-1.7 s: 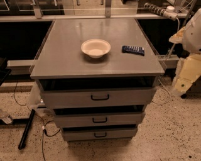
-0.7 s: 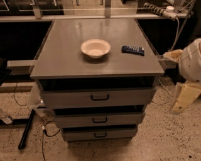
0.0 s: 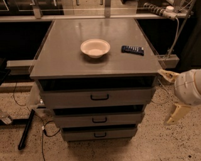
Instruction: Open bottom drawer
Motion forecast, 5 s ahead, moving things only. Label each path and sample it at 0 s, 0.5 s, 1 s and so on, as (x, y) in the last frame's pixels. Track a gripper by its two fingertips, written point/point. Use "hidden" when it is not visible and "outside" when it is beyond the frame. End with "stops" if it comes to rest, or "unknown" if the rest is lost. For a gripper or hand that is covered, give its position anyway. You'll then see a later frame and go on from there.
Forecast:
robot gripper with tan fingers: (158, 71)/(166, 124) (152, 81)/(159, 130) (145, 90)/(152, 137) (139, 100)/(144, 144) (133, 114)/(139, 154) (132, 114)/(138, 153) (132, 117)/(137, 153) (133, 121)/(135, 153) (130, 124)/(132, 155) (127, 126)/(129, 157) (124, 126)/(127, 156)

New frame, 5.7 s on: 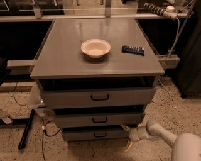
robot gripper with tan fingers: (121, 125)/(126, 151) (121, 125)/(124, 150) (122, 125)/(123, 148) (123, 124)/(124, 149) (122, 125)/(125, 150) (121, 125)/(123, 149) (121, 125)/(122, 148) (120, 125)/(121, 145) (118, 126)/(119, 142) (118, 128)/(119, 138) (118, 129)/(119, 137)

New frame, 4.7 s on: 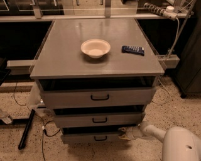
grey drawer with black handle: (100, 135) (100, 135) (100, 136) (100, 135) (100, 135) (99, 136) (99, 137) (100, 139) stops
robot gripper with tan fingers: (118, 129)/(118, 137) (118, 129)/(119, 137) (118, 130)/(119, 137) (119, 129)/(119, 136) (120, 129)/(120, 139) (121, 130)/(121, 145) (122, 131)/(121, 150) (123, 136)/(122, 145) (123, 140)/(122, 146) (123, 139)/(122, 146) (122, 135)/(123, 150)

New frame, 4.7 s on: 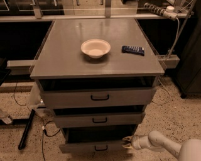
grey drawer with black handle: (100, 140) (100, 140) (100, 140) (100, 141) (100, 142) (100, 143) (100, 144) (100, 144) stops
robot gripper with tan fingers: (122, 139)/(122, 146) (122, 133)/(123, 153) (122, 132)/(123, 156) (122, 135)/(123, 155) (121, 141)/(122, 150) (122, 144)/(122, 153) (123, 147)/(123, 155) (124, 148)/(123, 155) (124, 149)/(124, 156) (124, 150)/(124, 158) (124, 153)/(124, 159)

